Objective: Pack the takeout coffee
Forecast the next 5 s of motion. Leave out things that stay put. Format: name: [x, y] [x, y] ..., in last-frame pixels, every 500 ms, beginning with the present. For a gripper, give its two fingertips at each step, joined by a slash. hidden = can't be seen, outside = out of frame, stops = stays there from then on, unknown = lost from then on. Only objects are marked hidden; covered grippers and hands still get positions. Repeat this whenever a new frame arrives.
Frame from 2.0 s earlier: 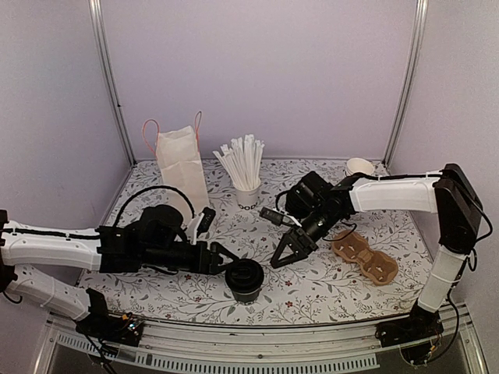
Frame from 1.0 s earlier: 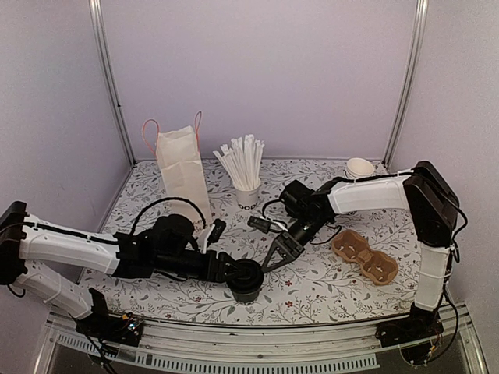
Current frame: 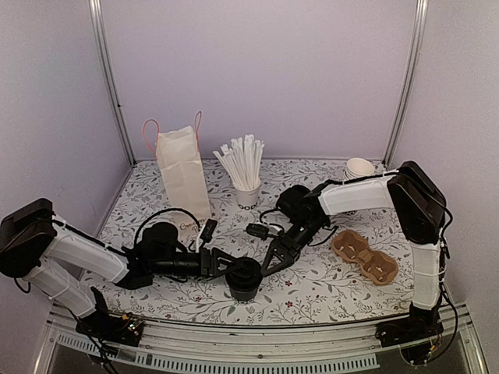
robot's left gripper: [236, 269]/[243, 266] [241, 248]/[257, 249] [211, 268]/[225, 267] [220, 267]/[234, 265] [227, 276]/[241, 276] [219, 272]/[235, 271] [226, 274]/[242, 272] [232, 264]/[245, 265] [253, 256]/[264, 260] [242, 244]/[254, 250] [210, 243]/[225, 241]
robot's right gripper: [263, 275]/[263, 276] [266, 263]/[265, 260] [269, 257]/[268, 253] [271, 276]/[270, 271] [259, 268]/[259, 265] [262, 255]/[262, 252] [267, 260]/[268, 258] [272, 266]/[271, 265] [273, 264]/[273, 262] stops

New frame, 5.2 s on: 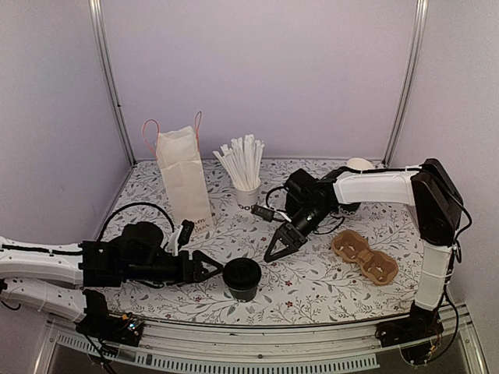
black lidded coffee cup: [242, 279] [242, 279] [242, 279] [242, 279] [242, 279] [243, 279] [248, 279] [258, 278] stops
robot's left gripper: [208, 273]/[223, 269] [217, 274]/[230, 269] [212, 278]/[220, 272] [218, 277]/[225, 271] [221, 278]/[227, 273] [222, 279]/[224, 276] [230, 285]/[231, 283] [239, 280]/[245, 277] [233, 276]/[247, 273] [240, 269]/[255, 266] [251, 266]/[263, 266]
robot's right gripper: [267, 260]/[267, 258] [259, 265]/[260, 263] [257, 264]/[258, 262] [256, 266]/[257, 265] [256, 268]/[257, 266] [255, 267]/[256, 266] [257, 266]/[258, 266] [265, 262]/[266, 261] [273, 257]/[273, 254] [278, 265]/[278, 263] [283, 272]/[282, 269]

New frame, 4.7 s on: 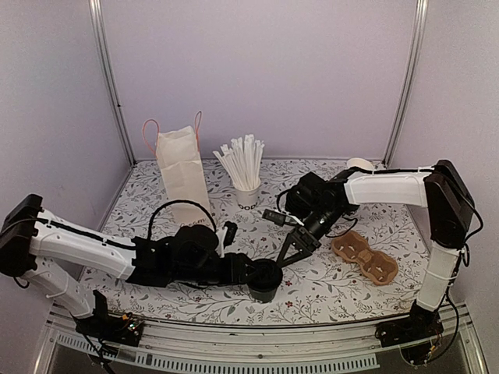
black lidded coffee cup: [264, 280] [260, 277] [254, 275] [254, 274] [255, 273] [255, 273] [255, 275] [256, 276] [260, 311] [264, 313] [263, 314]
robot's left gripper: [247, 272]/[261, 270] [255, 256]/[266, 256] [256, 248]/[268, 250] [244, 239]/[259, 240] [229, 257]/[244, 257] [239, 259]/[252, 258] [255, 250]/[266, 252] [252, 244]/[261, 246] [248, 248]/[258, 253] [242, 299]/[249, 324] [253, 309]/[261, 336]
robot's right gripper: [279, 266]/[279, 264] [285, 276]/[283, 273] [285, 276]/[284, 273] [285, 276]/[283, 272] [278, 271]/[278, 267] [270, 263]/[269, 258] [279, 274]/[278, 269] [279, 273]/[278, 268] [278, 272]/[277, 267] [289, 319]/[277, 296] [280, 320]/[267, 291]

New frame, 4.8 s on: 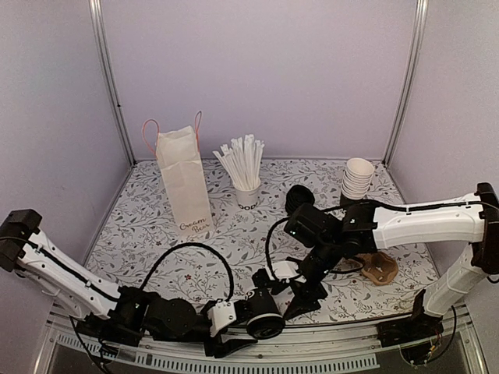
black lidded coffee cup: [264, 314] [263, 314] [259, 312] [273, 301] [292, 295] [300, 295] [307, 293] [307, 284] [311, 270] [321, 251] [311, 251]
robot's left gripper: [250, 315]/[256, 342] [256, 309]/[265, 336] [245, 308]/[256, 334] [232, 299]/[246, 327] [245, 289]/[260, 317] [250, 289]/[267, 318] [236, 282]/[253, 309] [231, 283]/[248, 309] [221, 278]/[240, 303] [215, 274]/[237, 295] [208, 272]/[231, 288]
robot's right gripper: [284, 319]/[274, 294] [277, 322]/[263, 291] [268, 323]/[253, 292] [259, 297]/[252, 275] [263, 284]/[257, 263] [316, 309]/[297, 275] [310, 314]/[288, 285] [304, 306]/[288, 284] [287, 300]/[272, 272] [300, 247]/[305, 221] [314, 253]/[326, 235]

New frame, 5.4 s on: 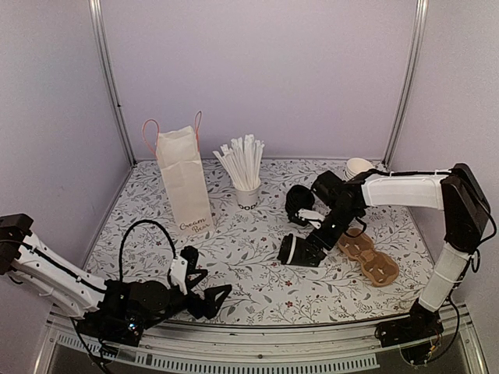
black lidded coffee cup: [300, 252] [290, 255] [282, 259] [280, 263] [281, 263] [274, 268] [270, 274] [272, 277] stops
robot's left gripper: [207, 272]/[231, 287] [207, 259]/[231, 272] [247, 250]/[263, 273] [253, 253]/[269, 277] [261, 247]/[275, 270] [257, 250]/[272, 272] [253, 265]/[269, 287] [261, 263]/[280, 289] [264, 257]/[284, 284] [230, 271]/[249, 275] [243, 283]/[254, 279]
robot's right gripper: [304, 261]/[318, 245] [300, 267]/[306, 256] [299, 266]/[295, 253] [302, 275]/[293, 258] [301, 276]/[293, 258] [303, 279]/[292, 255] [311, 273]/[299, 247] [311, 280]/[301, 255] [312, 280]/[301, 257] [301, 255]/[300, 245] [291, 253]/[292, 251]

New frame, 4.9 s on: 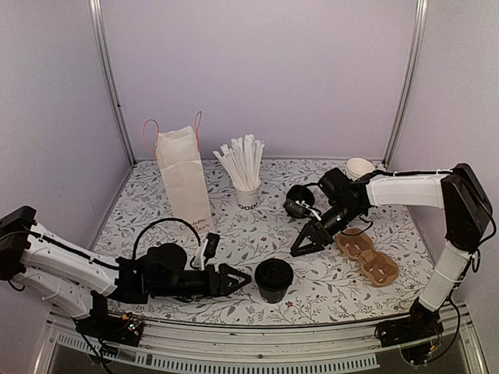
robot's left gripper: [238, 282]/[250, 279] [250, 286]/[260, 282] [259, 289]/[268, 285] [260, 292]/[268, 287] [259, 291]/[267, 286] [260, 292]/[265, 286] [266, 290]/[272, 285] [265, 287]/[271, 282] stops
robot's right gripper: [293, 254]/[293, 250] [289, 255]/[289, 253] [290, 256]/[289, 254] [290, 256]/[289, 255] [290, 257]/[289, 255] [289, 263]/[288, 261] [289, 264]/[289, 262] [291, 255]/[292, 253] [295, 247]/[294, 248] [291, 253]/[290, 254] [289, 255]/[290, 257]

